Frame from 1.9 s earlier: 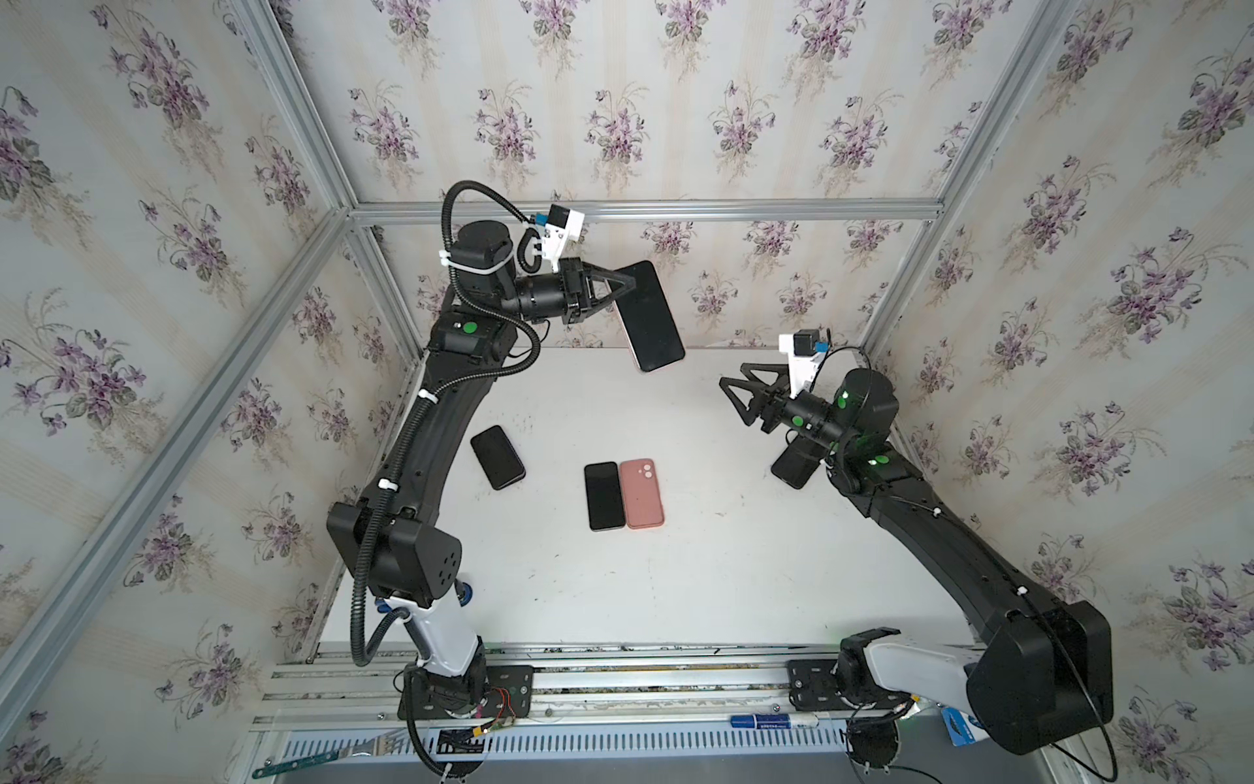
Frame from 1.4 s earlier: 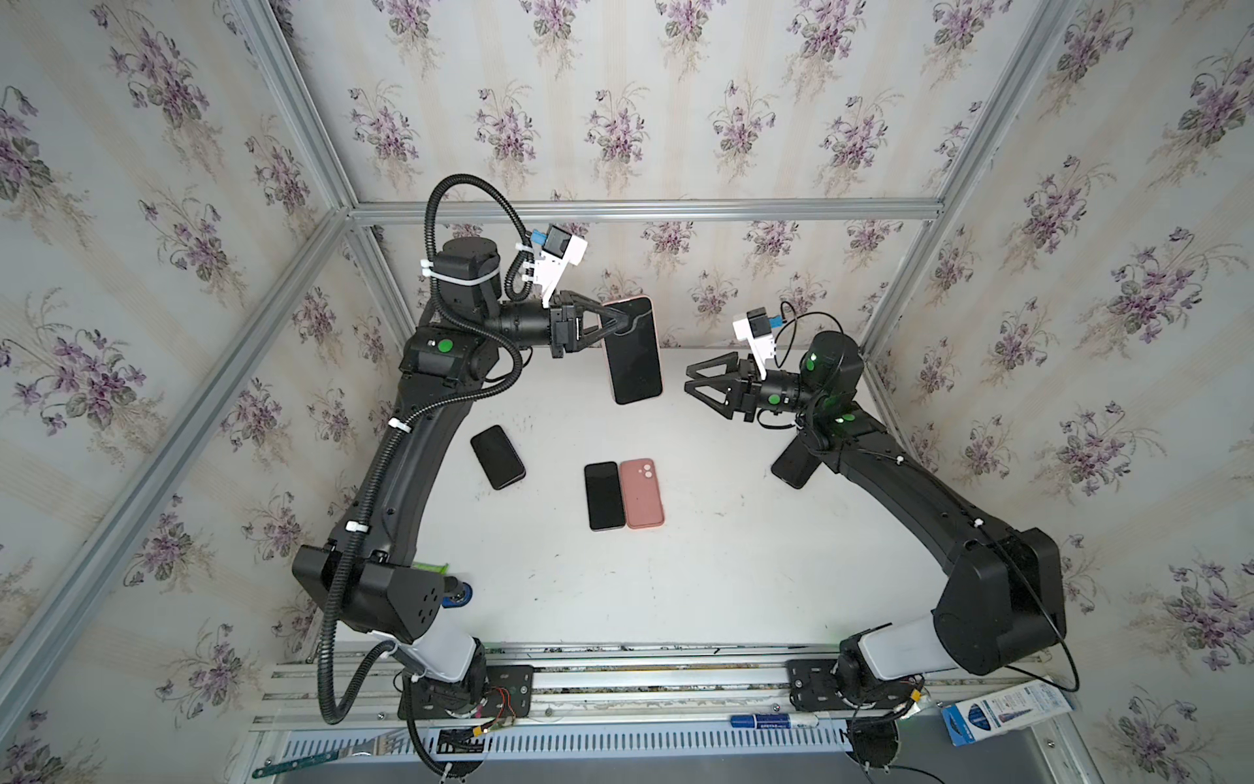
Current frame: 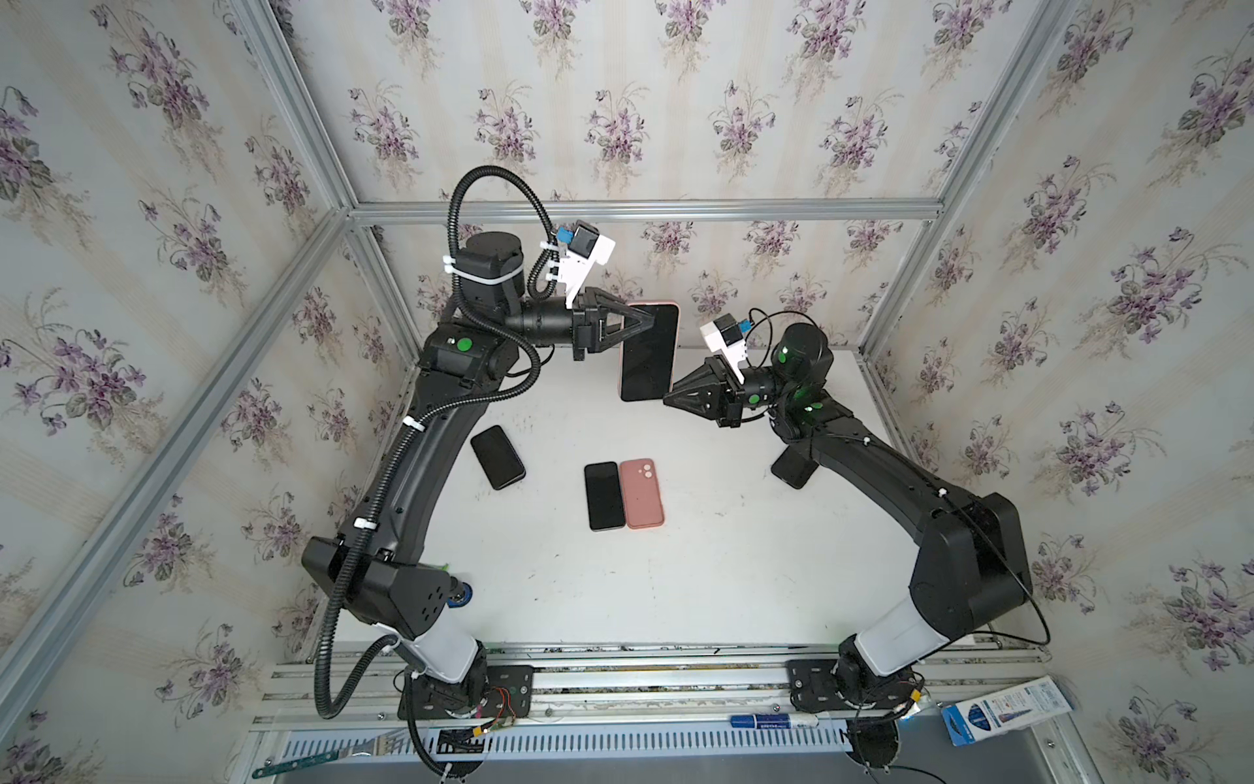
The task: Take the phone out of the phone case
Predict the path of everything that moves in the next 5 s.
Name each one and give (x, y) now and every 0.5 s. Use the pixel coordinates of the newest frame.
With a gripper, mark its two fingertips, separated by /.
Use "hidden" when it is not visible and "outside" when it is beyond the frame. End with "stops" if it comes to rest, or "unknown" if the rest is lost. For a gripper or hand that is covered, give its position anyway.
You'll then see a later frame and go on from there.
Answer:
black phone: (649, 353) (657, 348) (663, 342) (666, 334) (669, 326) (672, 318) (676, 311) (680, 304) (678, 297) (684, 304) (692, 314)
pink phone case: (649, 353) (657, 348) (663, 342) (666, 334) (669, 326) (672, 318) (676, 311) (680, 304) (678, 299) (684, 306) (692, 316)
robot's left gripper: (653, 319)/(654, 322) (661, 318)/(662, 321) (673, 307)/(675, 309) (684, 301)/(685, 303) (692, 325)/(693, 326) (660, 270)/(661, 266) (665, 269)/(665, 264) (663, 278)/(663, 274) (662, 274)/(661, 269) (661, 266)/(661, 262) (672, 278)/(673, 275)
robot's right gripper: (663, 398)/(662, 395) (667, 397)/(665, 393) (669, 387)/(667, 382) (680, 381)/(676, 360) (696, 365)/(700, 342) (727, 344)/(733, 339) (699, 352)/(700, 357) (698, 347)/(698, 352) (696, 341)/(696, 347) (695, 337)/(694, 344) (698, 329)/(694, 340)

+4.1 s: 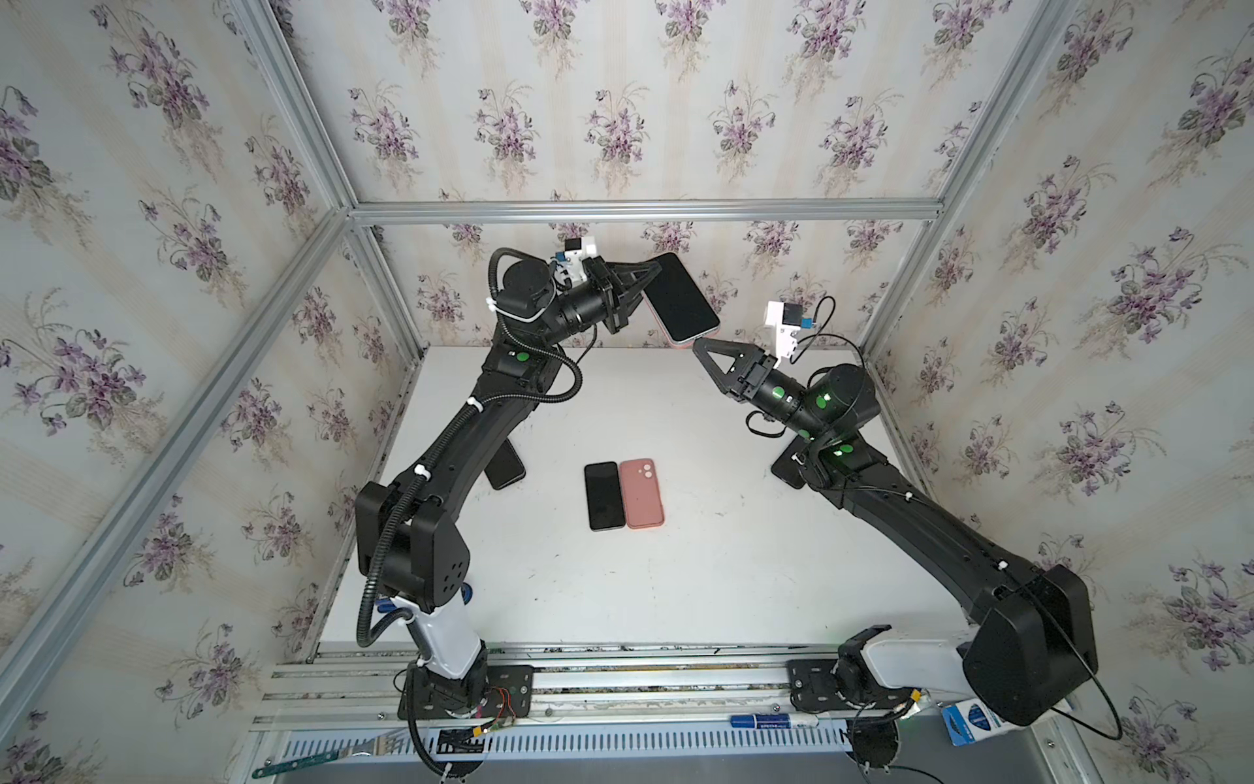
black phone: (678, 296) (686, 306) (692, 318) (691, 341) (692, 376) (695, 445) (686, 481) (670, 492) (649, 488) stops
pink phone case: (678, 298) (686, 308) (692, 320) (691, 343) (692, 378) (696, 448) (692, 485) (692, 502) (699, 494) (712, 495) (717, 496)
robot's left gripper: (661, 272)/(661, 268) (661, 264)/(661, 260) (675, 285)/(675, 281) (666, 295)/(667, 292) (682, 347)/(683, 344) (694, 424)/(696, 421) (682, 450)/(700, 434) (675, 444)/(703, 425) (636, 465)/(677, 457) (627, 467)/(671, 465) (630, 466)/(674, 473)
robot's right gripper: (696, 341)/(695, 346) (694, 338)/(693, 345) (700, 326)/(695, 337) (701, 345)/(699, 348) (706, 398)/(706, 399) (709, 471)/(710, 473) (706, 499)/(707, 501) (709, 509)/(710, 511) (718, 505)/(719, 507) (735, 507)/(736, 508) (736, 506)/(738, 508)

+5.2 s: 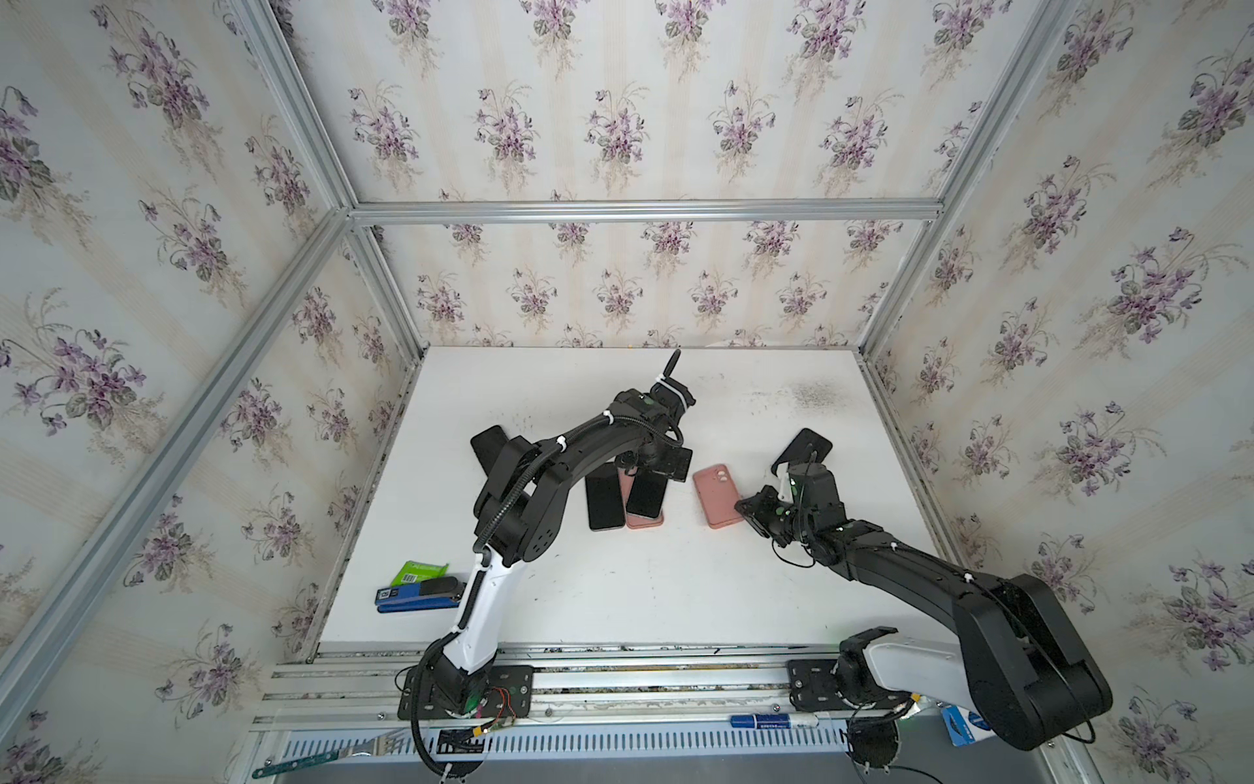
black phone: (649, 488) (649, 488) (649, 488) (649, 485) (656, 483) (673, 491) (688, 498) stops
robot's left gripper: (635, 466)/(679, 476) (633, 470)/(676, 483) (634, 476)/(672, 488) (639, 474)/(669, 483) (641, 466)/(674, 472) (667, 472)/(700, 470) (671, 490)/(708, 485) (661, 474)/(705, 467) (602, 483)/(643, 481) (598, 505)/(619, 505) (604, 507)/(628, 508)

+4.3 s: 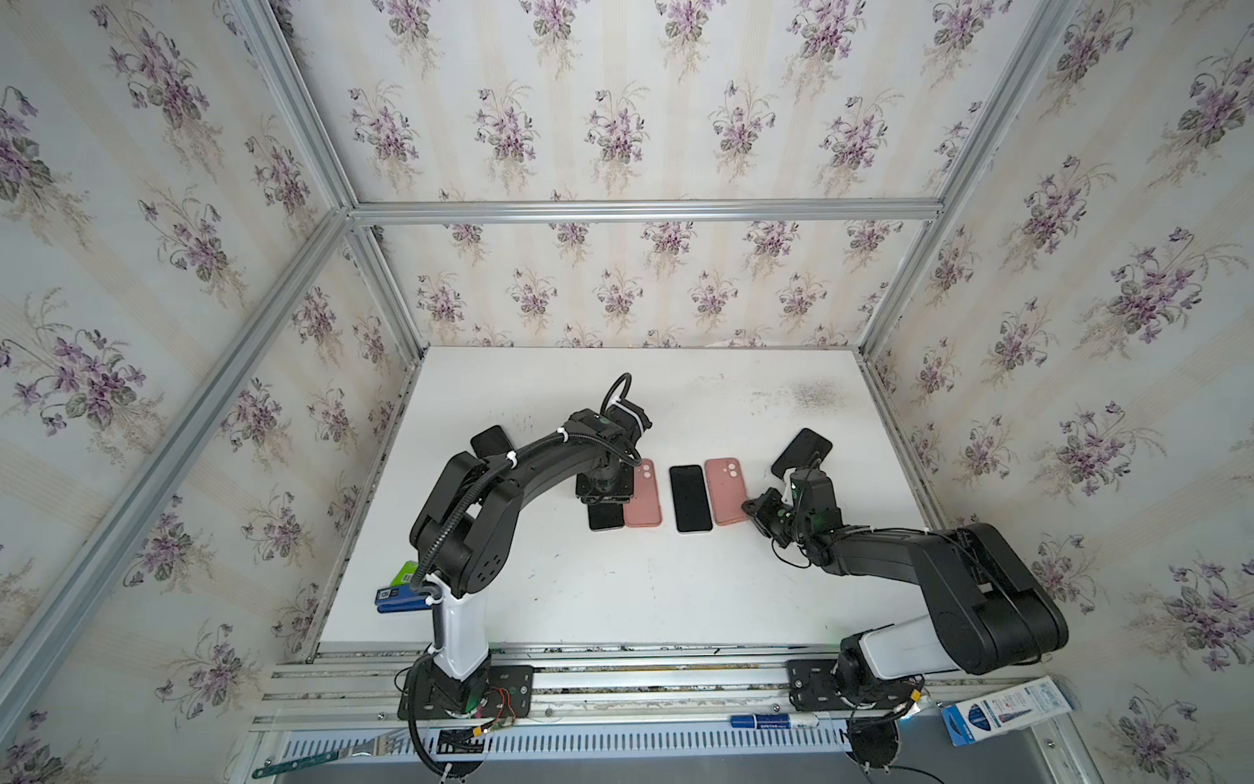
robot's left gripper: (598, 500)/(619, 500) (604, 507)/(626, 508) (605, 482)/(640, 481) (604, 457)/(651, 454) (601, 426)/(652, 422) (614, 375)/(665, 386) (603, 396)/(654, 413) (592, 396)/(643, 411) (585, 395)/(636, 408) (584, 397)/(636, 408) (597, 398)/(646, 405)
robot's right gripper: (743, 506)/(745, 508) (739, 505)/(740, 506) (733, 503)/(734, 505) (725, 501)/(732, 510) (733, 494)/(759, 514) (790, 454)/(825, 475) (779, 451)/(814, 473) (777, 454)/(814, 477) (778, 459)/(814, 480) stops

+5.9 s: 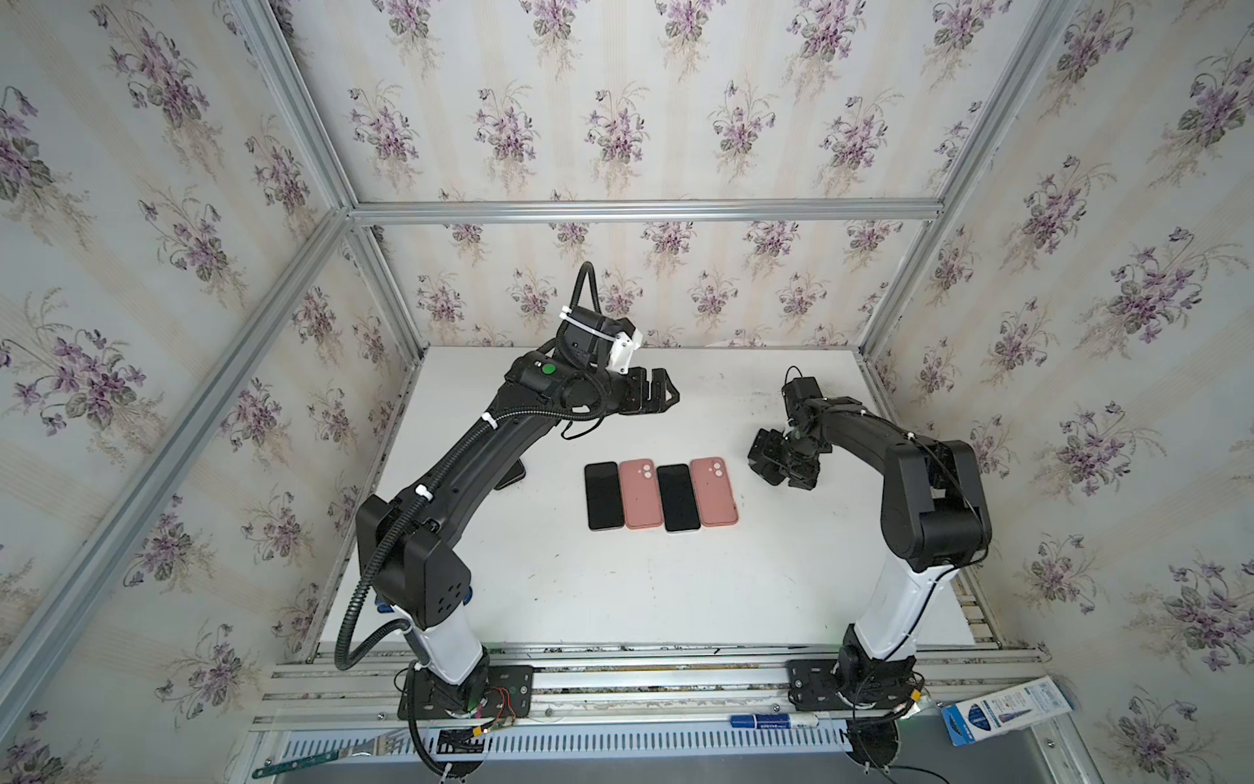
black phone in dark case: (772, 457) (774, 457) (776, 457) (777, 460) (767, 463) (748, 464) stops
robot's left gripper: (633, 402)/(678, 397) (622, 406)/(666, 401) (616, 408)/(660, 402) (617, 409)/(660, 402) (649, 405)/(689, 397) (685, 422)/(723, 409) (692, 429)/(729, 412) (689, 428)/(726, 412) stops
robot's right gripper: (752, 462)/(789, 483) (752, 458)/(790, 478) (755, 465)/(790, 483) (759, 467)/(790, 484) (752, 473)/(784, 487) (733, 465)/(763, 475) (723, 459)/(755, 467) (719, 461)/(758, 468) (720, 466)/(756, 473) stops

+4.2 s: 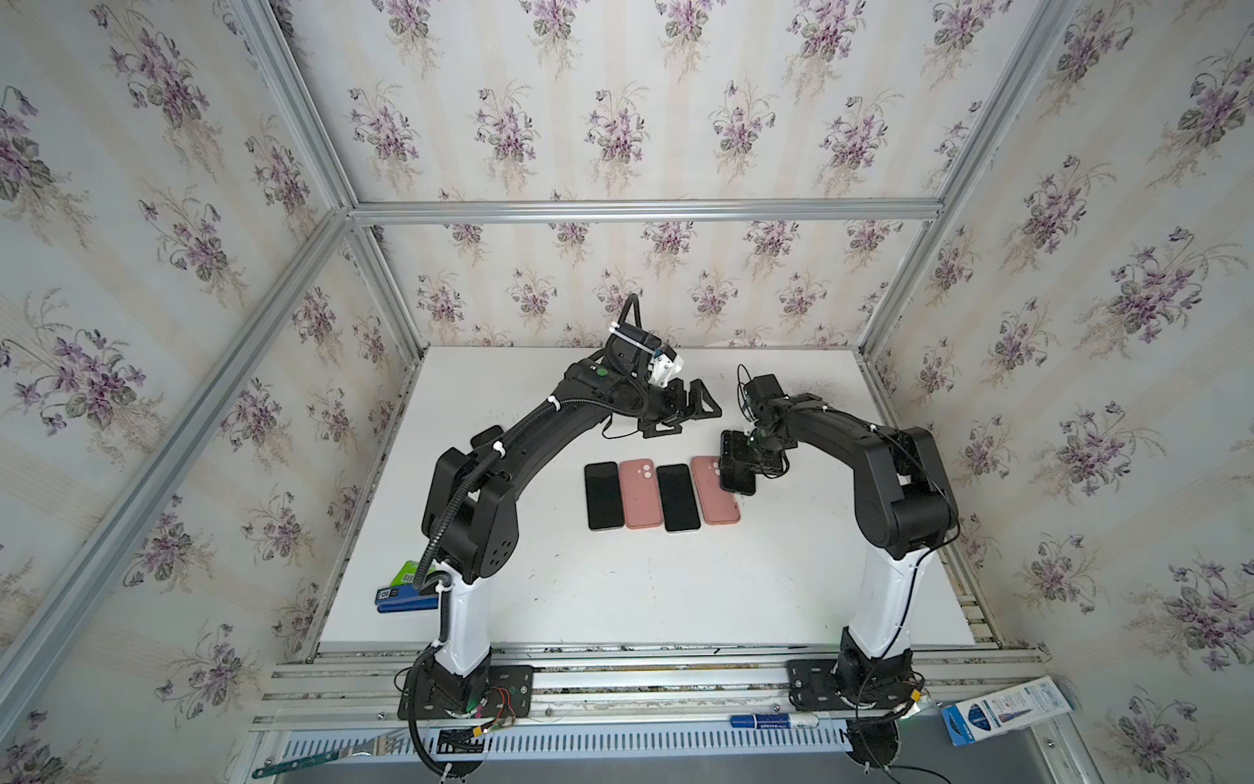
black phone in dark case: (739, 463) (740, 467) (742, 472) (743, 472) (738, 461) (721, 447) (709, 446) (702, 448) (679, 403) (659, 335) (654, 307)
robot's left gripper: (683, 429)/(720, 413) (683, 428)/(720, 413) (682, 430)/(718, 414) (681, 431)/(718, 416) (688, 430)/(723, 414) (690, 431)/(722, 413) (689, 428)/(706, 417) (690, 425)/(695, 422) (680, 397)/(684, 395) (632, 301)/(634, 298) (631, 277)/(632, 274)
robot's right gripper: (721, 466)/(754, 471) (718, 468)/(754, 473) (724, 472)/(756, 474) (726, 478)/(761, 481) (723, 468)/(756, 473) (703, 452)/(731, 453) (692, 455)/(719, 454) (686, 460)/(712, 457) (680, 438)/(709, 435) (677, 371)/(687, 386) (669, 351)/(667, 361)

